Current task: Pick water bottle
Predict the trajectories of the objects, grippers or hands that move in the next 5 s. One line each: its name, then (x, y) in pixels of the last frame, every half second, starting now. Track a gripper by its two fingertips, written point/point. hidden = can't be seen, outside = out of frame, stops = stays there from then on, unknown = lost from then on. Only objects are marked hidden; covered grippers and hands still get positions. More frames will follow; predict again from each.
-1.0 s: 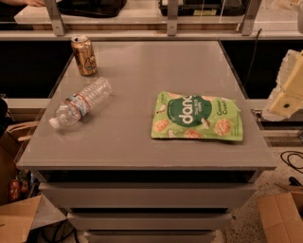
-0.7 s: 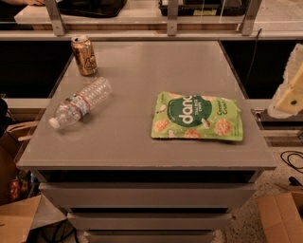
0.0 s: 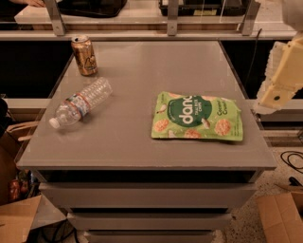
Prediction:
robot gripper: (259, 111)/(259, 1) (226, 105)/(219, 18) (214, 103)/(205, 24) (209, 100)/(209, 23) (178, 88)/(191, 23) (147, 79)/(174, 28) (123, 77)/(168, 37) (120, 77)/(168, 40) (103, 78)/(161, 53) (82, 75)/(150, 63) (69, 70)/(142, 68)

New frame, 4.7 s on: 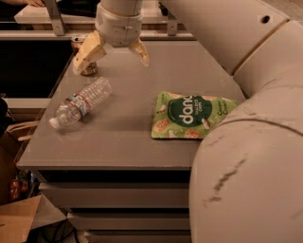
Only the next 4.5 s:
clear plastic water bottle: (83, 102) (83, 102) (83, 102) (83, 102) (83, 102) (86, 102) (93, 99) (90, 97) (92, 91) (95, 80)
robot gripper: (76, 73)/(147, 65) (65, 68)/(140, 69) (53, 70)/(129, 75) (41, 75)/(117, 83) (39, 85)/(114, 94) (55, 106)/(112, 112) (73, 118)/(110, 119) (72, 116)/(102, 118) (75, 108)/(104, 111) (77, 97)/(109, 99)

